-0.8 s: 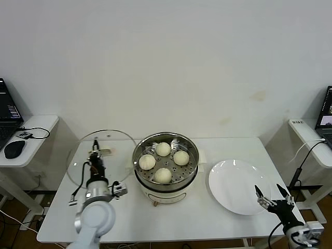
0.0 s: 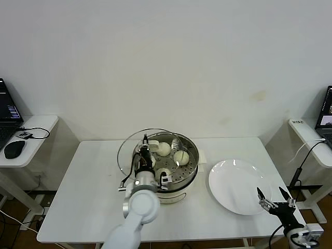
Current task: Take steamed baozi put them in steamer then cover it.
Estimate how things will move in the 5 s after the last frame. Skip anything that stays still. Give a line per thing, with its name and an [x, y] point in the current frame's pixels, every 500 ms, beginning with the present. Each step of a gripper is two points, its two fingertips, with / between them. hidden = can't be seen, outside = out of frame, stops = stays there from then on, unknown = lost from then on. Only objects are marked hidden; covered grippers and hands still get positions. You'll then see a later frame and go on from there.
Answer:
glass lid with cream handle: [150, 155] [163, 156] [165, 156] stops
robot's left gripper: [144, 134]/[144, 136] [159, 135]/[159, 136] [165, 136]/[165, 137] [163, 137]/[163, 138] [163, 138]/[163, 140] [162, 136]/[163, 144] [161, 134]/[164, 150] [156, 135]/[160, 152] [134, 134]/[141, 150] [98, 140]/[118, 152] [90, 178]/[113, 183]
robot's right gripper: [281, 188]/[260, 187] [282, 189]/[261, 188] [282, 189]/[262, 188] [283, 190]/[262, 189] [283, 190]/[262, 189] [283, 191]/[262, 189] [284, 191]/[263, 190] [283, 192]/[262, 191] [275, 190]/[254, 190] [265, 187]/[244, 187] [260, 191]/[239, 192]

